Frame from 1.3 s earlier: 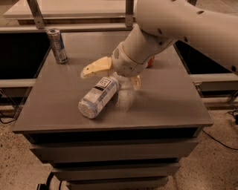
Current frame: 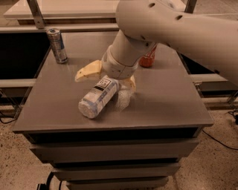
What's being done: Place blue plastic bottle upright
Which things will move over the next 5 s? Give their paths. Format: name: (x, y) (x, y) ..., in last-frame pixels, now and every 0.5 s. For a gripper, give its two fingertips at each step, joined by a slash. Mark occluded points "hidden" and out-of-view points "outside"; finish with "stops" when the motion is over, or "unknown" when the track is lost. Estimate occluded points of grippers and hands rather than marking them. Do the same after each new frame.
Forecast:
clear plastic bottle with blue and white label: (102, 93) (100, 93) (100, 93) (101, 89) (102, 83) (104, 83) (104, 83) (105, 83) (109, 84) (111, 83) (112, 82)
robot gripper with yellow fingers: (76, 80)/(133, 92) (83, 86)/(121, 94) (87, 90)/(114, 94) (88, 86)/(113, 91) (90, 81)/(114, 84) (93, 79)/(113, 81) (93, 79)/(111, 80) (94, 79)/(111, 80) (97, 81)/(112, 79) (101, 83)/(111, 76) (104, 84)/(111, 74)

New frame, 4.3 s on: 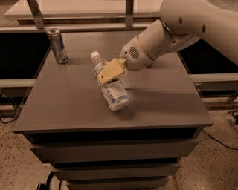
clear plastic bottle with blue and white label: (111, 84) (112, 83) (111, 79) (109, 74) (110, 69) (114, 64) (117, 62) (119, 61) (120, 59) (119, 59) (122, 61)
robot gripper with yellow fingers: (100, 83)/(111, 77) (103, 84)/(111, 75) (104, 82)/(109, 70) (104, 78)/(106, 65) (107, 76)/(106, 59) (114, 73)/(110, 52) (118, 72)/(114, 49) (119, 72)/(117, 47) (120, 72)/(120, 45) (119, 72)/(120, 44) (122, 75)/(124, 46)

